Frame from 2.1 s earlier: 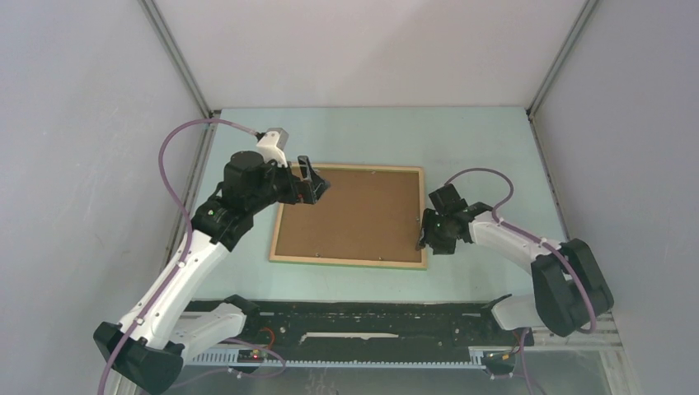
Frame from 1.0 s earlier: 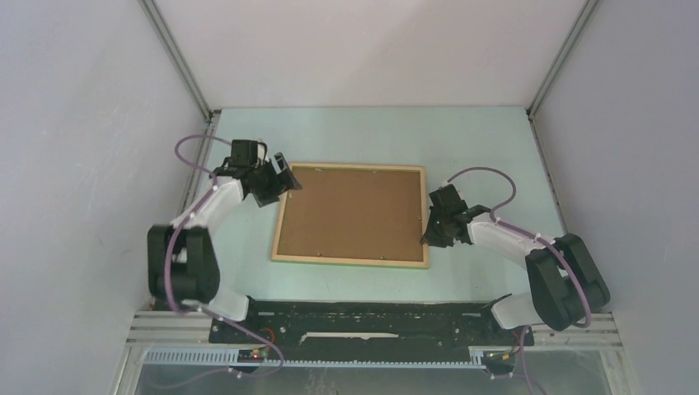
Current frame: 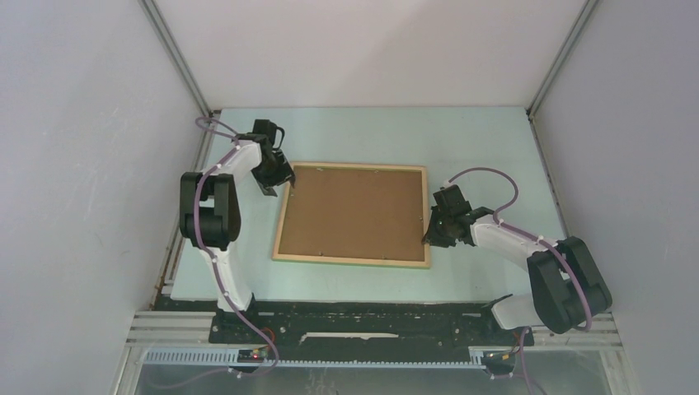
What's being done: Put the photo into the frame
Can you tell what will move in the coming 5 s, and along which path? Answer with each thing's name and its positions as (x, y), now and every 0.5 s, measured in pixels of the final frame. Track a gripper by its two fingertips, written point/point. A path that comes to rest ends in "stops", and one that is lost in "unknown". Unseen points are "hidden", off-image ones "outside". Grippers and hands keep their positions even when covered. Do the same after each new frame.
picture frame with photo: (354, 214) (354, 214) (354, 214) (354, 214) (359, 211) (366, 207) stops
robot's left gripper: (277, 195)/(292, 187) (281, 198)/(294, 191) (286, 198)/(291, 194) (286, 196)/(291, 194) (284, 200)/(304, 187) (290, 221)/(308, 205) (325, 248)/(345, 236) (305, 241)/(327, 232) (302, 190)/(326, 184) (293, 200)/(319, 193) (277, 206)/(299, 191)
robot's right gripper: (426, 241)/(429, 242) (426, 241)/(429, 242) (426, 241)/(429, 242) (426, 241)/(429, 242) (422, 239)/(433, 243) (423, 231)/(439, 236) (425, 163)/(442, 166) (403, 158)/(426, 161) (419, 220)/(439, 226) (413, 226)/(432, 232) (410, 225)/(422, 229)

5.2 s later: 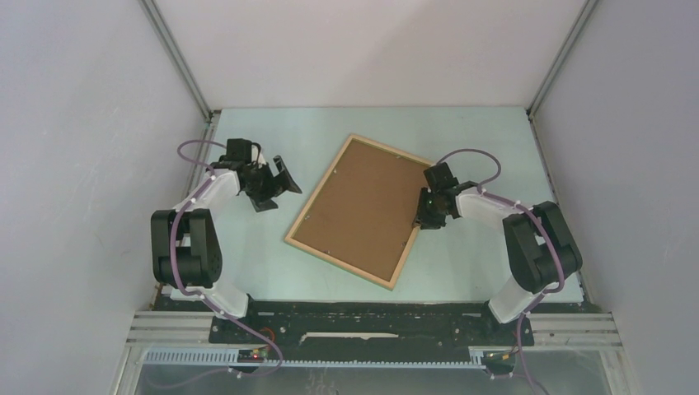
picture frame with photo: (368, 206) (371, 205) (373, 205) (374, 205) (374, 205) (374, 205) (374, 205) (374, 205) (376, 207) (380, 210) (383, 212)
robot's left gripper: (278, 206)/(299, 191) (281, 209)/(304, 196) (282, 206)/(309, 200) (294, 218)/(320, 218) (295, 228)/(314, 230) (295, 226)/(315, 226) (299, 220)/(316, 220) (305, 220)/(311, 219) (289, 210)/(313, 209) (301, 195)/(327, 192) (352, 237)/(371, 244)
robot's right gripper: (416, 224)/(422, 226) (423, 222)/(427, 223) (424, 221)/(428, 222) (424, 221)/(428, 222) (424, 221)/(428, 222) (424, 221)/(427, 222) (424, 221)/(427, 222) (424, 221)/(427, 222) (424, 221)/(427, 222) (428, 221)/(431, 222) (434, 225)/(437, 226)

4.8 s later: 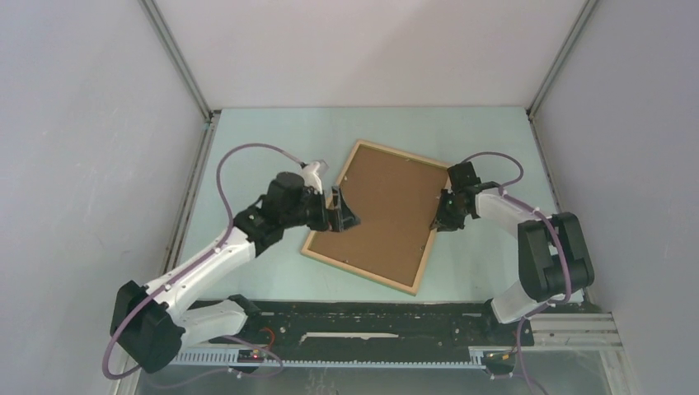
picture frame with photo: (382, 212) (382, 212) (379, 213) (378, 214) (378, 215) (378, 215) (377, 215) (377, 212) (379, 202) (379, 195) (379, 188)
robot's left gripper: (337, 218)/(359, 220) (366, 254)/(383, 280) (375, 270)/(382, 300) (379, 257)/(388, 280) (346, 243)/(370, 270) (331, 231)/(356, 251) (347, 250)/(367, 274) (358, 275)/(370, 306) (370, 258)/(383, 284) (379, 259)/(382, 267) (382, 256)/(382, 256)
robot's right gripper: (433, 227)/(436, 228) (432, 224)/(435, 225) (432, 221)/(434, 222) (430, 214)/(430, 214) (425, 225)/(436, 231) (423, 234)/(431, 237) (427, 236)/(427, 236) (427, 235)/(427, 235) (427, 231)/(427, 231) (427, 224)/(427, 224) (415, 208)/(433, 219)

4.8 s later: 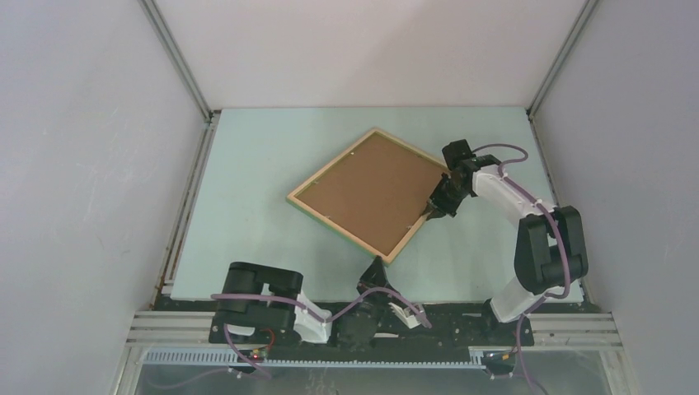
picture frame with photo: (378, 191) (380, 186) (388, 195) (389, 196) (389, 196) (389, 196) (388, 196) (390, 192) (392, 191) stops
robot's left gripper: (381, 258)/(382, 259) (381, 251)/(381, 251) (383, 225)/(383, 225) (351, 205)/(369, 215) (325, 209)/(346, 208) (340, 225)/(359, 224) (347, 223)/(363, 225) (374, 249)/(388, 278) (385, 249)/(392, 276) (404, 236)/(408, 257) (407, 239)/(407, 242)
robot's right gripper: (425, 217)/(425, 217) (430, 190)/(455, 206) (464, 191)/(489, 209) (442, 222)/(464, 239) (420, 251)/(444, 260) (420, 262)/(437, 267) (425, 264)/(425, 264) (423, 259)/(423, 259) (421, 258)/(421, 258) stops

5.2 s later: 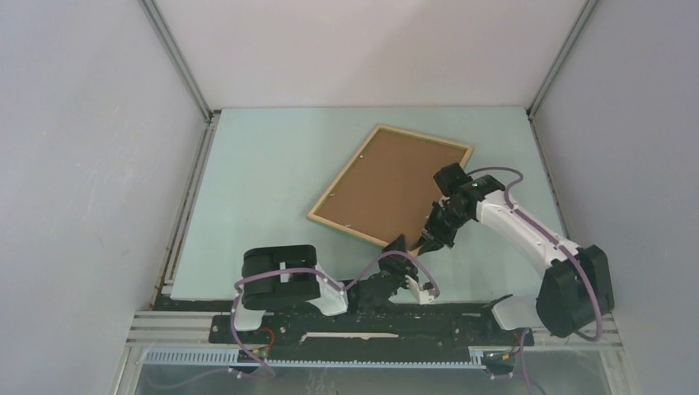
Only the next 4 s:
picture frame with photo: (393, 185) (392, 181) (399, 173) (401, 172) (423, 186) (448, 200) (457, 207) stops
robot's left gripper: (404, 237)/(404, 240) (395, 225)/(398, 228) (370, 196)/(373, 199) (340, 174)/(342, 174) (362, 198)/(362, 196) (381, 206)/(382, 205) (385, 208)/(386, 207) (359, 208)/(374, 202) (320, 169)/(342, 164)
robot's right gripper: (418, 250)/(418, 251) (456, 202)/(485, 218) (479, 212)/(511, 226) (479, 221)/(512, 235) (476, 223)/(508, 236) (473, 223)/(505, 236) (467, 223)/(498, 235) (468, 224)/(499, 235) (477, 224)/(509, 235)

